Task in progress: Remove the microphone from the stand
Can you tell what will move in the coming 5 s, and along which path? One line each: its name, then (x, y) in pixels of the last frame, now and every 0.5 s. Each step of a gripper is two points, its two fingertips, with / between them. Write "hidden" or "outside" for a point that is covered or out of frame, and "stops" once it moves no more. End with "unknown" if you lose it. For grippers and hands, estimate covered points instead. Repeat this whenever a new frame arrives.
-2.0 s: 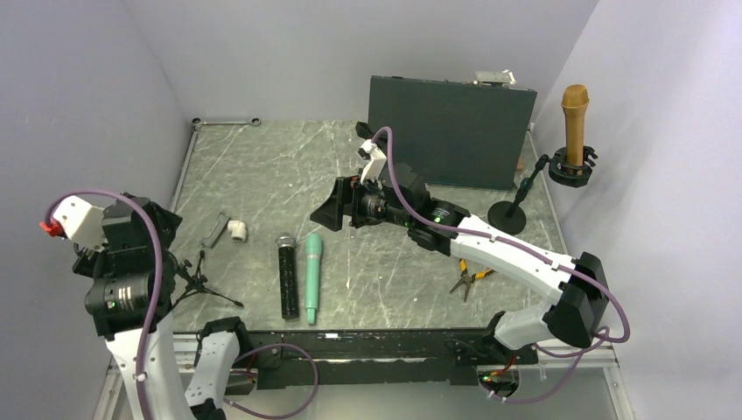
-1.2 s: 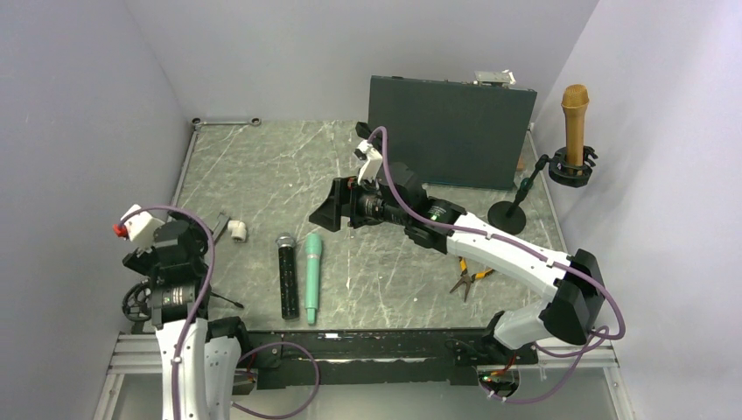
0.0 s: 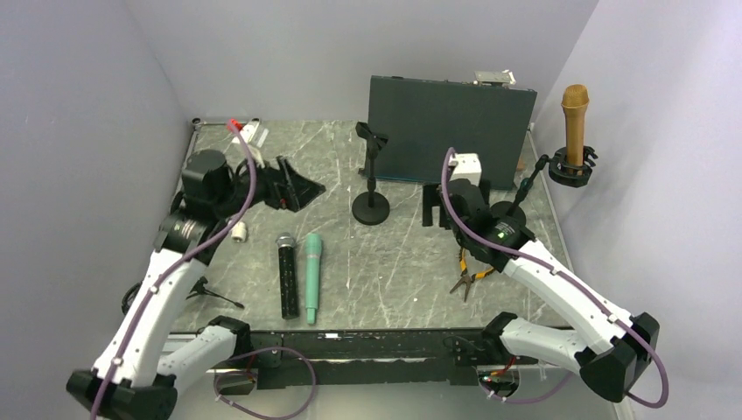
robot's left gripper: (299, 179)/(324, 187) (308, 185)/(332, 205) (302, 191)/(328, 210) (296, 186)/(323, 204) (296, 187)/(322, 205) (295, 188)/(322, 205) (294, 187)/(321, 206) (296, 190)/(322, 209) (298, 191)/(323, 211) (300, 192)/(325, 213) (309, 197)/(332, 219)
robot's right gripper: (431, 206)/(468, 204) (487, 193)/(521, 205) (398, 125)/(429, 126) (354, 129)/(378, 118) (358, 159)/(366, 154) (354, 157)/(386, 146) (432, 162)/(470, 166) (504, 184)/(535, 201) (505, 157)/(541, 168) (546, 123)/(587, 129) (563, 119)/(599, 119)

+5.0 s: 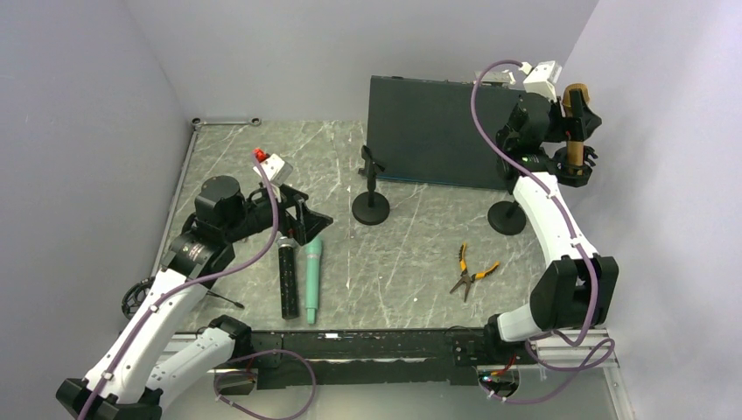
gold microphone: (575, 129) (573, 125) (566, 107) (513, 86) (444, 138) (371, 231) (336, 266) stops
robot's left gripper: (309, 197)/(332, 219) (311, 198)/(333, 220) (311, 198)/(334, 220) (309, 197)/(333, 218) (306, 196)/(331, 215) (284, 190)/(315, 206) (270, 186)/(304, 200) (267, 186)/(303, 199) (263, 185)/(299, 197) (263, 185)/(299, 197) (267, 181)/(303, 194)
robot's right gripper: (564, 119)/(599, 119) (575, 114)/(590, 114) (567, 88)/(581, 87) (510, 61)/(526, 58) (435, 116)/(450, 114) (351, 226)/(362, 227) (327, 247)/(339, 247) (332, 257)/(344, 257) (328, 256)/(346, 257) (322, 255)/(345, 255) (333, 247)/(361, 246)

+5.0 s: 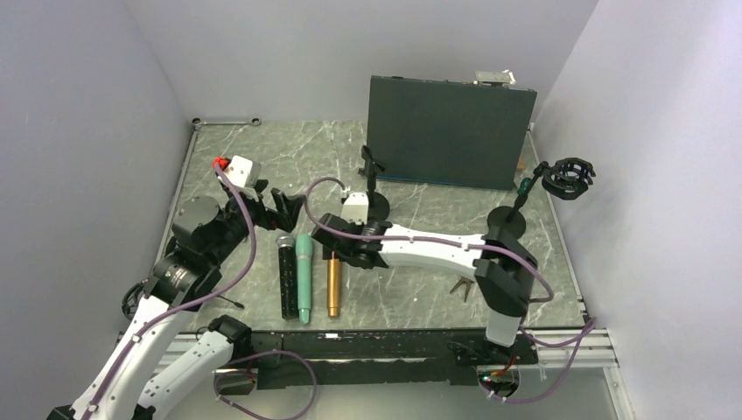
black round-base stand with shock mount: (540, 195) (540, 195) (540, 195) (540, 195) (540, 195) (541, 197) (543, 198) (544, 197) (530, 211) stops
robot's right gripper: (332, 247)/(359, 246) (390, 219)/(417, 225) (478, 173)/(504, 186) (508, 142)/(538, 151) (516, 146)/(546, 152) (519, 154)/(548, 160) (524, 160)/(553, 168) (527, 157)/(552, 167) (509, 182)/(531, 190) (492, 174)/(524, 183) (461, 173)/(495, 180)

